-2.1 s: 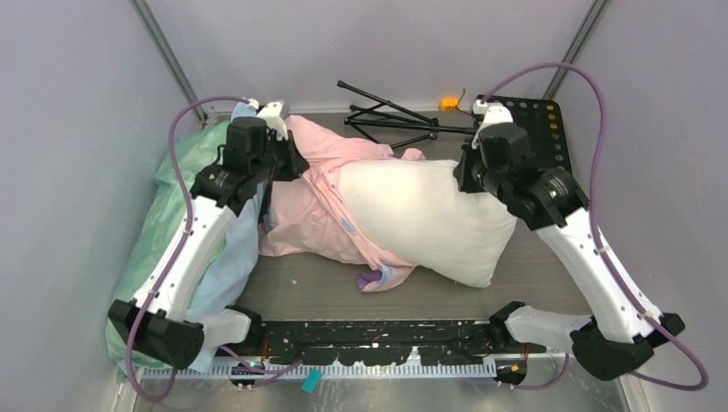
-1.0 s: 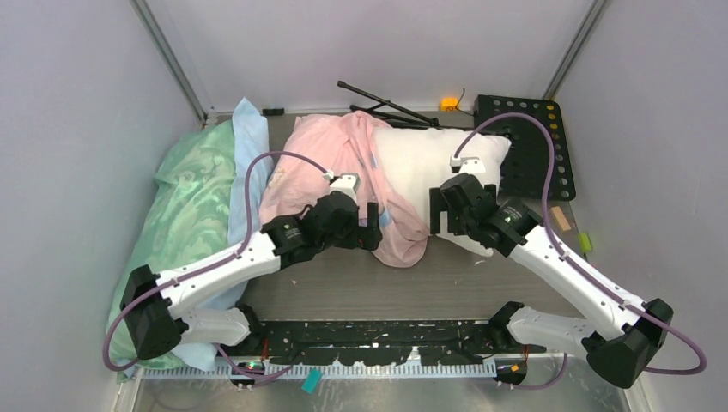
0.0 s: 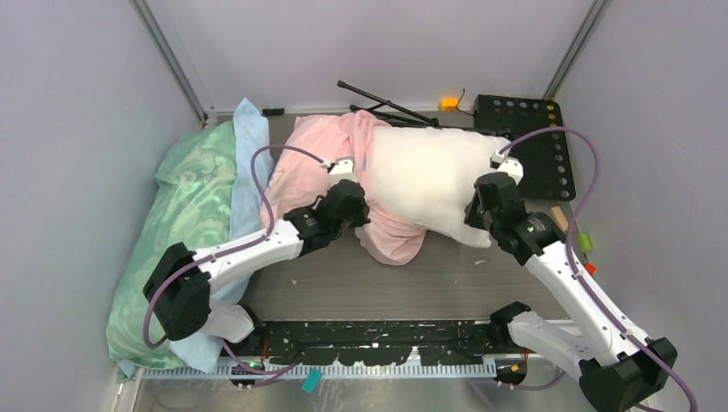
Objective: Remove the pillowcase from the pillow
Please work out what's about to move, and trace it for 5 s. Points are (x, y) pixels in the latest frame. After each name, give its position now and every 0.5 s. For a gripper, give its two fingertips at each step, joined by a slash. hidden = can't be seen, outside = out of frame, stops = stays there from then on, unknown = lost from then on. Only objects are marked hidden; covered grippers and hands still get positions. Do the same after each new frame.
white pillow: (400, 182) (402, 189) (392, 205) (393, 205) (397, 202) (415, 191) (413, 201) (413, 201) (415, 201) (422, 202) (414, 221)
pink pillowcase: (337, 184) (322, 199) (314, 196) (314, 196) (318, 201) (331, 216) (336, 220) (336, 222) (335, 224) (330, 228) (319, 230)
robot's left gripper: (364, 207)/(365, 207) (295, 196)/(296, 196) (310, 182)/(312, 182) (309, 185)/(310, 185) (303, 189)/(304, 189) (296, 188)/(298, 188) (306, 195)/(341, 196) (325, 183)/(363, 194) (279, 195)/(316, 195) (286, 195)/(298, 193) (299, 198)/(302, 198)
robot's right gripper: (471, 210)/(471, 210) (495, 186)/(496, 186) (455, 152)/(489, 153) (371, 222)/(397, 196) (393, 211)/(394, 210) (429, 182)/(429, 181) (429, 202)/(429, 201) (427, 204)/(428, 204) (435, 199)/(436, 199) (450, 191)/(451, 191) (420, 189)/(449, 176)

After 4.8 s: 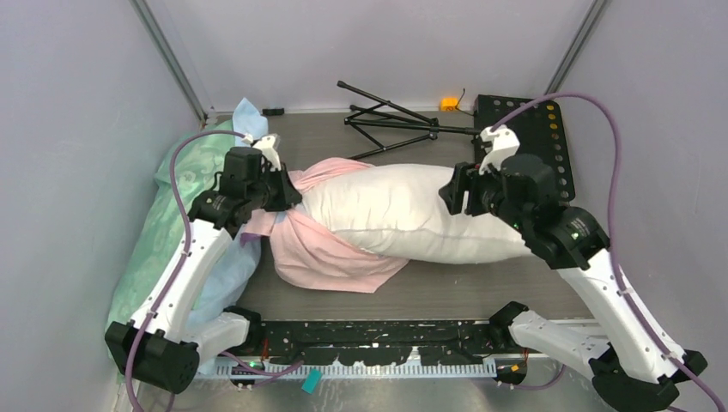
white pillow: (416, 214) (410, 232) (409, 230) (427, 218) (437, 214) (498, 194) (511, 158) (429, 166) (420, 178) (422, 173) (423, 169)
pink pillowcase: (323, 232) (312, 228) (312, 228) (332, 228) (336, 230) (335, 226) (331, 201) (331, 203) (330, 213) stops
robot's left gripper: (298, 197)/(300, 197) (302, 198)/(304, 198) (301, 198)/(304, 198) (309, 193)/(312, 193) (304, 194)/(306, 194) (280, 203)/(283, 203) (286, 155)/(288, 155) (291, 136)/(324, 133) (281, 204)/(313, 202) (264, 222)/(298, 223) (252, 208)/(283, 205)
robot's right gripper: (439, 191)/(464, 185) (359, 215)/(384, 191) (371, 212)/(374, 209) (428, 184)/(428, 184) (465, 180)/(466, 180) (544, 146)/(545, 146) (541, 88)/(542, 88) (441, 75)/(479, 76) (459, 164)/(493, 170) (479, 189)/(510, 202) (485, 177)/(515, 191)

